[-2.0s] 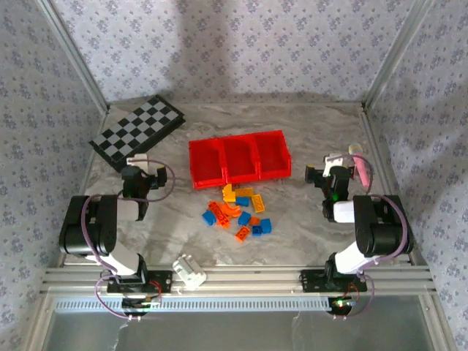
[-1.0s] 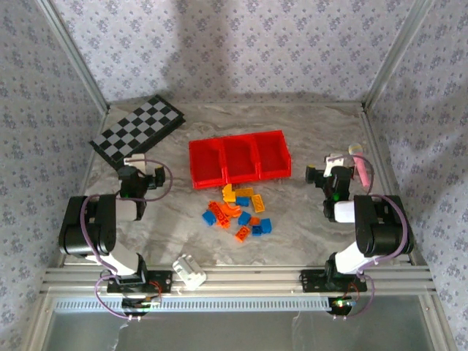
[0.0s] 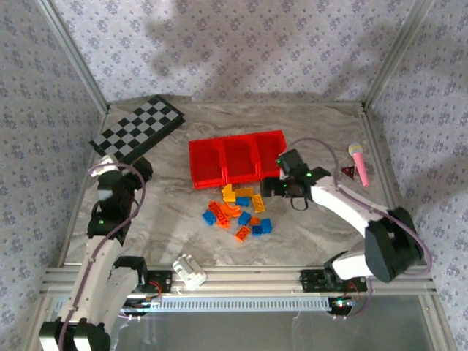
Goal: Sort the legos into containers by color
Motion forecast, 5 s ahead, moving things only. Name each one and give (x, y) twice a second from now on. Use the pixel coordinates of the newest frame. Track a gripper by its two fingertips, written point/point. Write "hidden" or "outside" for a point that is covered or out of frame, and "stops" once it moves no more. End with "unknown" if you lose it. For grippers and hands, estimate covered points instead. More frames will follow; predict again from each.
yellow rectangular lego brick: (257, 203) (257, 203) (257, 203) (257, 203) (264, 197) (282, 156) (278, 157) (274, 158) stops
robot's left gripper: (117, 175)/(140, 160) (163, 186)/(190, 181) (169, 189)/(196, 186) (173, 194)/(198, 191) (174, 196)/(199, 194) (186, 199)/(212, 203) (193, 197)/(217, 206) (198, 198)/(221, 209) (199, 197)/(222, 209) (201, 199)/(223, 210) (205, 198)/(226, 210)
robot's right gripper: (265, 189)/(289, 189) (254, 206)/(273, 202) (251, 207)/(268, 203) (253, 206)/(267, 202) (261, 199)/(268, 197) (275, 158)/(282, 158) (270, 148)/(276, 148) (266, 153)/(275, 152) (264, 152)/(277, 151) (268, 179)/(287, 179) (260, 222)/(278, 223)

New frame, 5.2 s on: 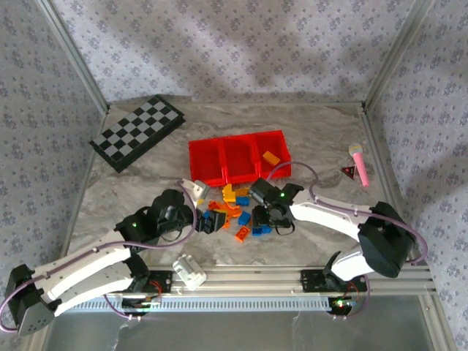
blue lego brick: (265, 226) (266, 226) (268, 226) (271, 216) (259, 181) (241, 153) (233, 156) (234, 160) stops
robot's left gripper: (204, 199)/(225, 212) (202, 198)/(222, 211) (203, 198)/(223, 212) (204, 199)/(224, 212) (202, 198)/(223, 211) (196, 196)/(217, 209) (191, 195)/(213, 208) (191, 196)/(212, 208) (191, 196)/(213, 208) (196, 193)/(218, 206) (200, 193)/(221, 207)
robot's right gripper: (259, 223)/(277, 223) (261, 224)/(277, 224) (266, 222)/(277, 222) (269, 220)/(277, 219) (264, 165)/(271, 165) (236, 149)/(242, 148) (229, 155)/(235, 154) (229, 157)/(238, 155) (231, 154)/(242, 152) (249, 183)/(261, 180) (255, 225)/(270, 221)

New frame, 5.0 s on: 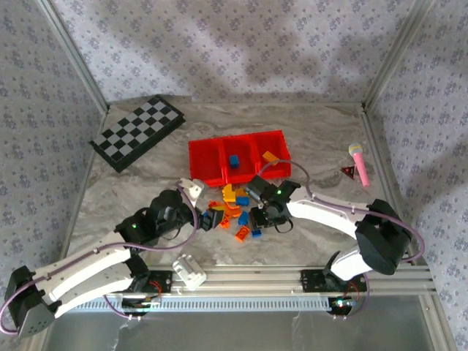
small blue lego brick: (256, 231) (256, 231) (256, 232) (257, 226) (259, 216) hidden hidden hidden (231, 152) stops
robot's left gripper: (200, 193)/(221, 207) (198, 194)/(219, 206) (197, 193)/(218, 205) (195, 194)/(216, 205) (193, 194)/(215, 205) (192, 194)/(214, 199) (187, 199)/(209, 201) stops
robot's right gripper: (256, 225)/(270, 221) (250, 231)/(265, 228) (251, 235)/(266, 231) (252, 236)/(264, 233) (257, 226)/(265, 224) (244, 164)/(251, 163) (234, 153)/(241, 153) (228, 152)/(239, 152) (227, 154)/(242, 154) (234, 175)/(250, 173) (233, 196)/(253, 194)

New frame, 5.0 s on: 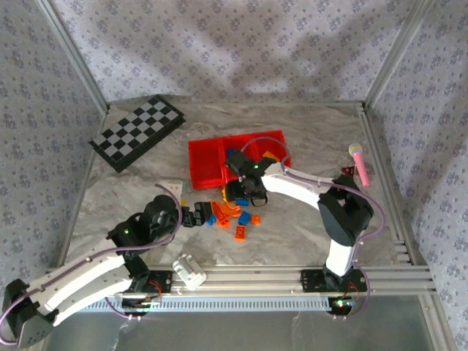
blue lego brick: (242, 201) (244, 202) (247, 202) (249, 203) (253, 202) hidden hidden hidden hidden (240, 165) (240, 169)
robot's left gripper: (185, 202)/(208, 203) (182, 203)/(205, 204) (183, 203)/(206, 205) (183, 202)/(206, 204) (183, 202)/(206, 204) (183, 203)/(206, 205) (183, 203)/(206, 205) (182, 202)/(205, 204) (181, 202)/(204, 204) (178, 203)/(200, 205) (177, 205)/(199, 207)
robot's right gripper: (233, 196)/(253, 195) (235, 197)/(256, 196) (238, 197)/(256, 196) (245, 201)/(263, 200) (248, 201)/(262, 200) (253, 197)/(264, 196) (244, 157)/(255, 156) (237, 149)/(247, 147) (235, 162)/(245, 161) (233, 163)/(246, 161) (234, 169)/(251, 166)

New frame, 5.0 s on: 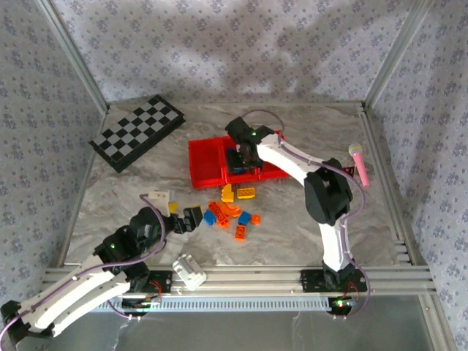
robot's left gripper: (177, 205)/(199, 207) (179, 208)/(201, 210) (178, 206)/(201, 208) (178, 206)/(200, 208) (176, 208)/(198, 210) (175, 208)/(197, 210) (173, 210)/(196, 211) (172, 211)/(195, 212) (173, 210)/(196, 211) (170, 212)/(193, 213) (167, 214)/(190, 215)
robot's right gripper: (233, 168)/(250, 165) (252, 197)/(269, 190) (260, 229)/(267, 208) (254, 232)/(257, 210) (255, 229)/(258, 209) (254, 229)/(255, 211) (255, 229)/(254, 219) (258, 220)/(259, 213) (236, 178)/(238, 171) (204, 158)/(205, 152) (200, 161)/(201, 156)

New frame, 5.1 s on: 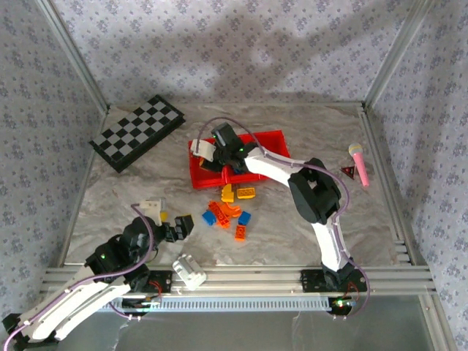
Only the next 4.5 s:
blue lego brick: (244, 218) (244, 218) (244, 218) (244, 218) (244, 218) hidden hidden hidden (253, 217) (261, 196)
robot's right gripper: (202, 163)/(204, 158) (202, 168)/(206, 154) (198, 151)/(207, 131) (261, 134)/(286, 136) (248, 203)/(270, 213) (235, 213)/(255, 223) (239, 213)/(255, 221) (243, 214)/(255, 220) (254, 211)/(261, 214) (263, 190)/(270, 193)

